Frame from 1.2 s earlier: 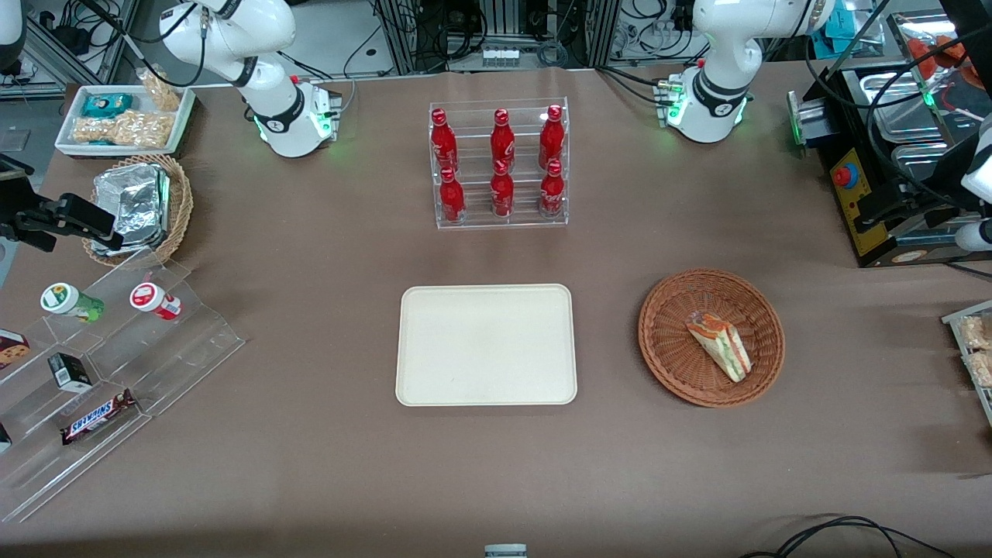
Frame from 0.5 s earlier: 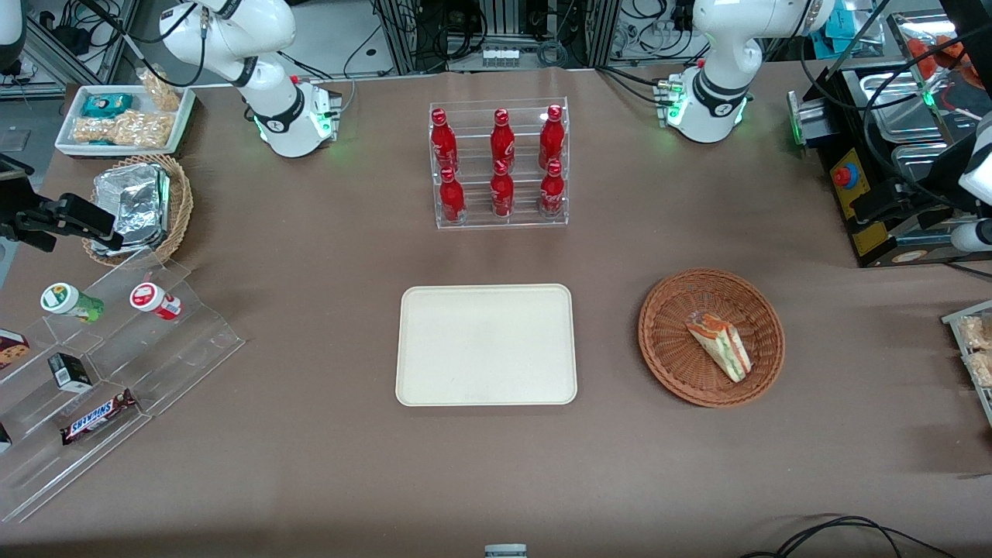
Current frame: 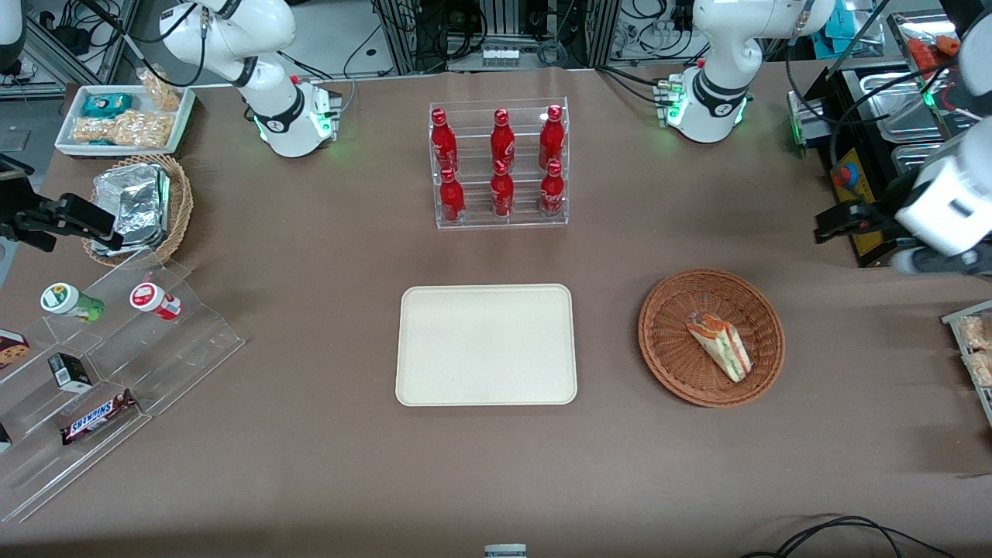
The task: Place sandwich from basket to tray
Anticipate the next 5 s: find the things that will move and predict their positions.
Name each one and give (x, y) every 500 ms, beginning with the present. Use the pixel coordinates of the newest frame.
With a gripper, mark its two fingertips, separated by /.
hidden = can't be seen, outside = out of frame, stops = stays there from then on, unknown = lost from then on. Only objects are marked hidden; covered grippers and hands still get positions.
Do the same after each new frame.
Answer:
wrapped triangular sandwich: (719, 346) (719, 346) (719, 346) (720, 343) (721, 340) (689, 344) (626, 351) (530, 353) (494, 346) stops
gripper: (817, 238)/(878, 236) (749, 290)/(799, 285) (732, 331)/(766, 303) (723, 348)/(747, 316) (712, 346)/(728, 325) (724, 332)/(731, 328) (623, 341)/(630, 340) (522, 332)/(529, 332) (493, 325)/(500, 325) (477, 328)/(506, 326) (510, 293)/(560, 286)

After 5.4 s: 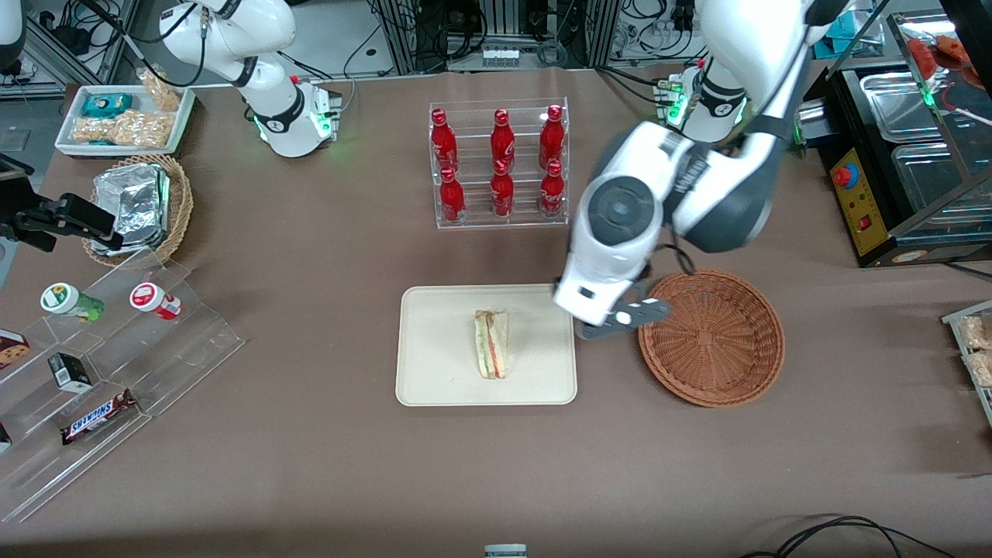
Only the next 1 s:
gripper: (572, 297)/(622, 282) (684, 270)/(739, 258) (802, 220)/(865, 213)

